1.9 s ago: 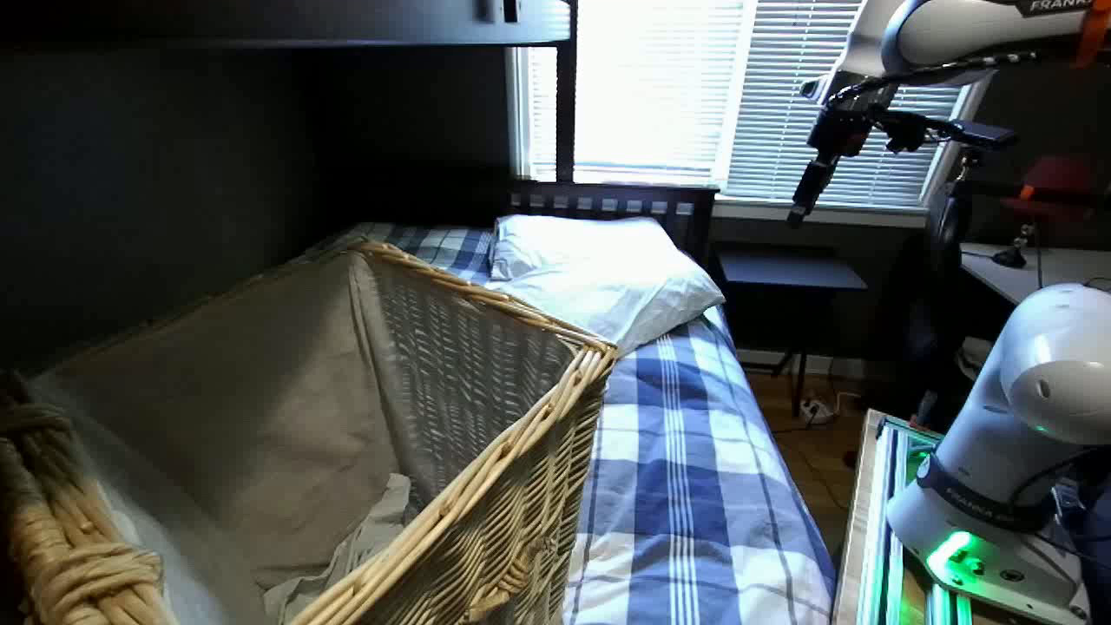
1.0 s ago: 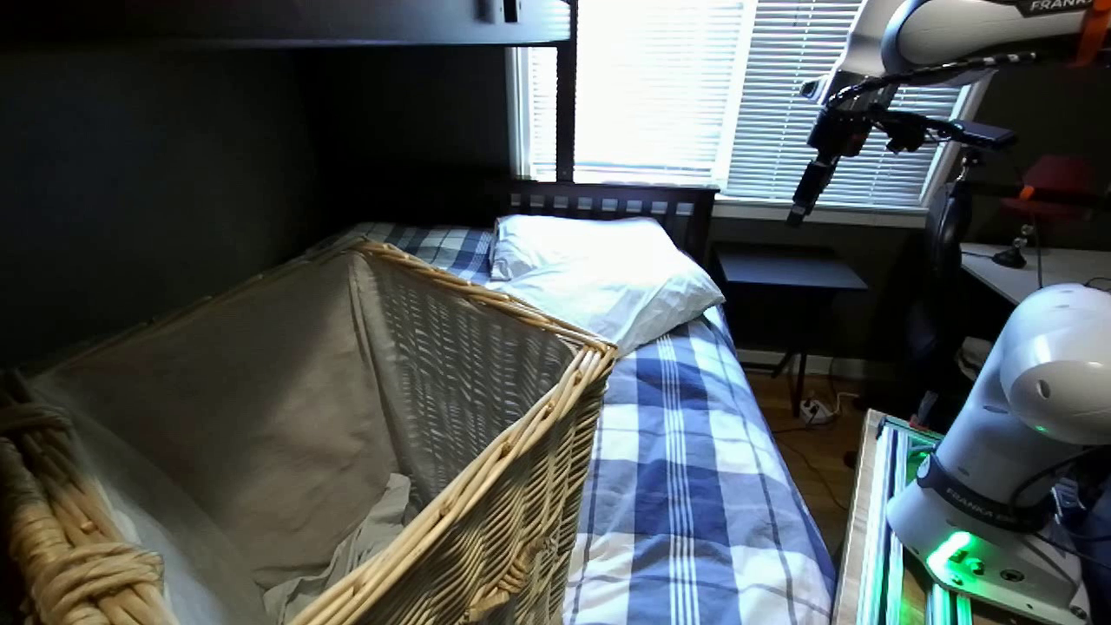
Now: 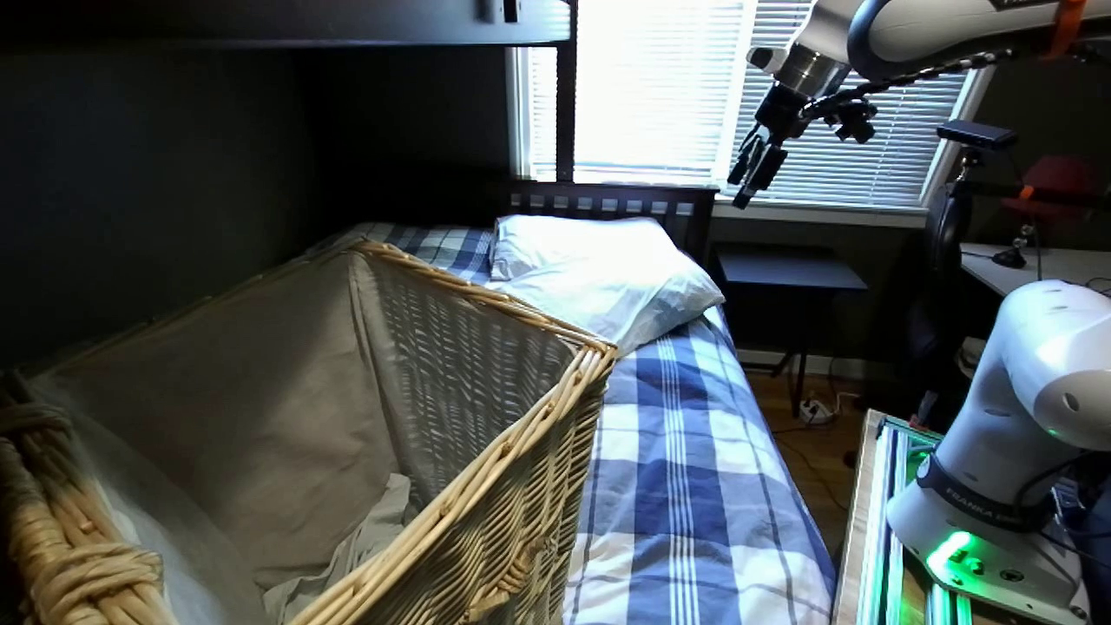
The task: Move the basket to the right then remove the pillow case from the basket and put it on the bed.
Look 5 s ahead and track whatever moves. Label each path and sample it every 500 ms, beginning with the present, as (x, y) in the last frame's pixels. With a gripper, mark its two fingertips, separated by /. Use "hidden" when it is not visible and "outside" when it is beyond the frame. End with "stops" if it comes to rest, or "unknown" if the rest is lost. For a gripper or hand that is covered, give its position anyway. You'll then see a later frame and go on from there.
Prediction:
gripper: (733, 184)/(737, 206) (712, 181)/(735, 206) (674, 186)/(715, 211) (617, 190)/(667, 217) (560, 231)/(608, 266) (497, 237)/(533, 281) (489, 236)/(517, 279) (500, 246)/(491, 280) (496, 257)/(480, 291) (512, 277)/(478, 302) (519, 317)/(479, 338)

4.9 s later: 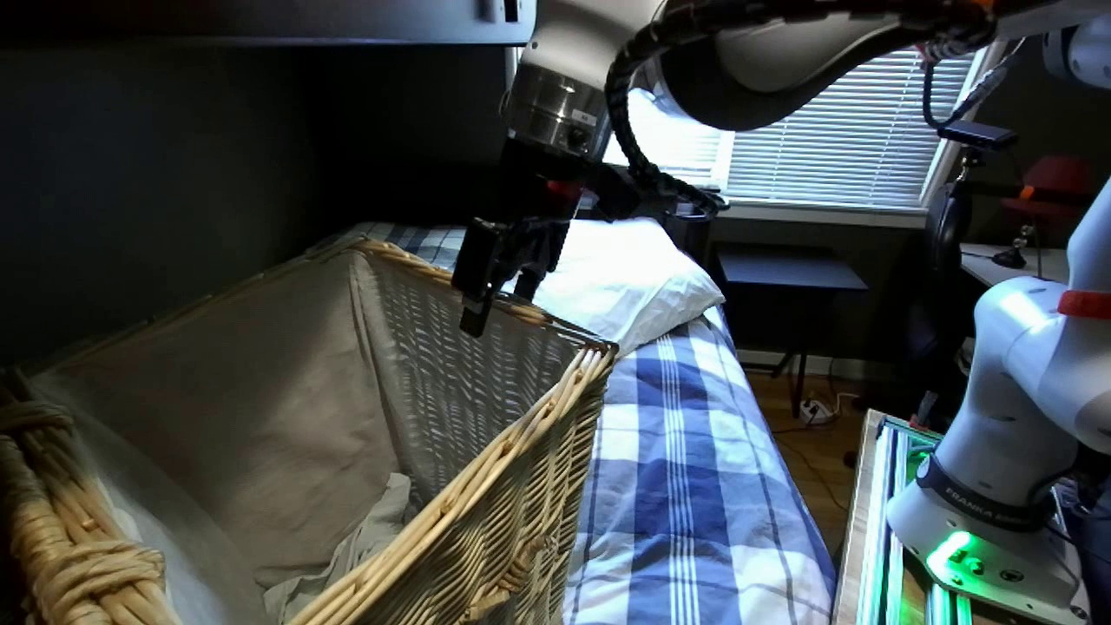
wicker basket: (316, 472) (324, 473) (346, 469) (449, 452) (554, 436) (629, 429) (661, 427) (649, 429) stops
light grey pillow case: (368, 573) (372, 573) (387, 570) (483, 553) (572, 523) hidden hidden hidden hidden hidden hidden
gripper: (518, 311)/(475, 333) (532, 337)/(516, 348) (565, 345)/(556, 352) (638, 313)/(630, 321) (736, 272)/(730, 279) (780, 257)/(777, 264) (809, 247)/(805, 255) (806, 173)/(805, 195) (732, 163)/(750, 192) (661, 218)/(695, 244) (643, 281)/(690, 303)

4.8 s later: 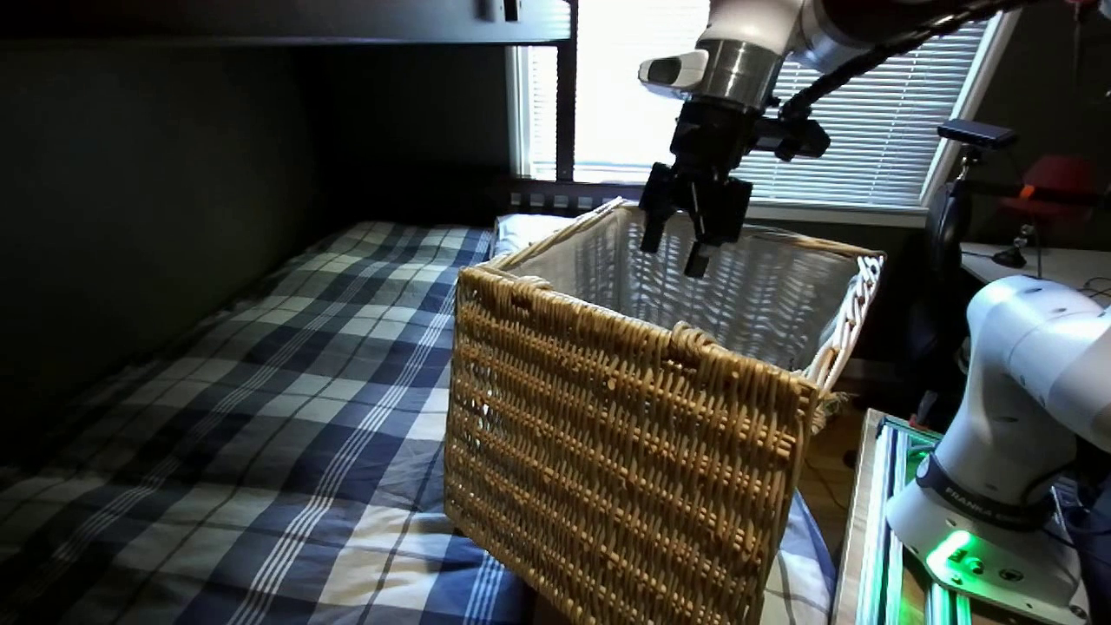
gripper: (648, 260)/(691, 283) (642, 301)/(687, 324) (637, 297)/(681, 322) (626, 332)/(659, 366) (628, 351)/(654, 387) (629, 364)/(660, 400) (623, 384)/(662, 417) (606, 395)/(644, 427) (596, 382)/(632, 415) stops

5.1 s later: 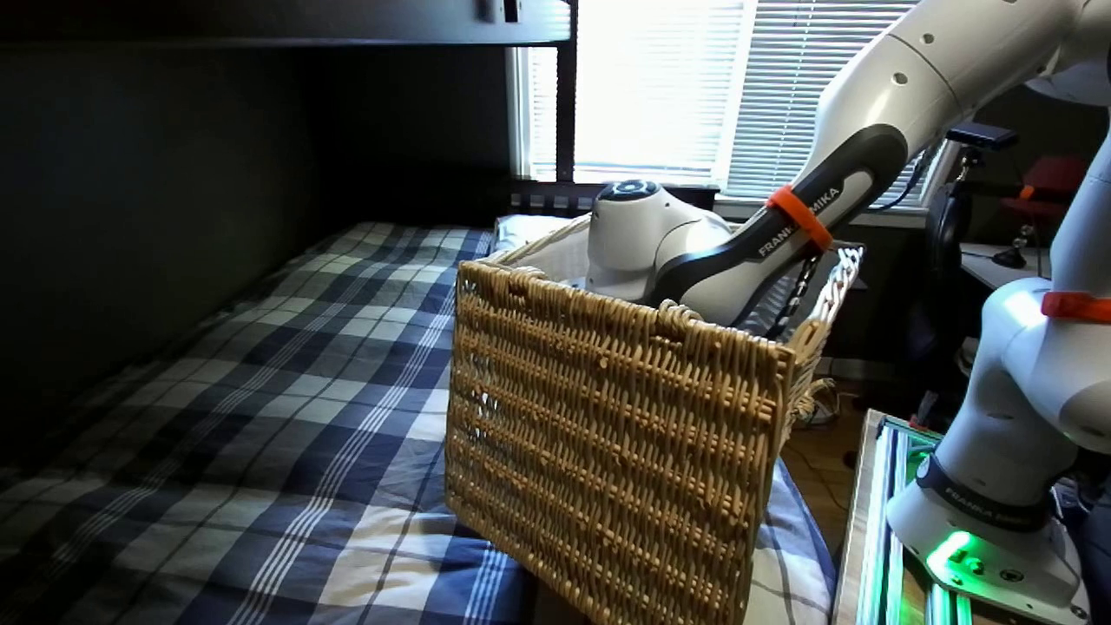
gripper: (589, 384)/(623, 417) (591, 381)/(625, 414) (586, 383)/(614, 419) (586, 381)/(607, 420) (592, 375)/(608, 416) (606, 367)/(630, 405) (615, 359)/(644, 393) (629, 372)/(658, 403) (610, 386)/(638, 418) (603, 392)/(628, 426) (602, 393)/(622, 430)

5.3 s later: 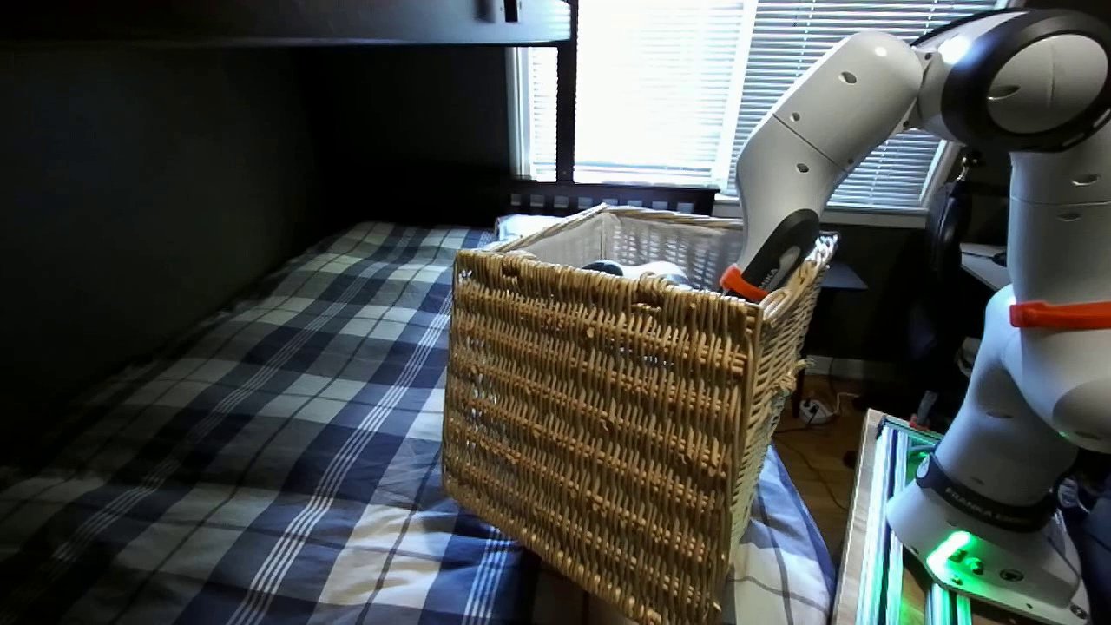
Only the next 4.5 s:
light grey pillow case: hidden hidden hidden hidden (635, 417) (634, 401) (632, 368) (634, 324) (647, 290) (666, 242)
gripper: (603, 397)/(618, 425) (607, 411)/(611, 417) (610, 416)/(611, 417) (630, 371)/(631, 372) (650, 305)/(651, 307) (645, 263)/(645, 264) (631, 231)/(632, 232) (651, 161)/(652, 163) (676, 137)/(676, 138) (697, 87)/(698, 88)

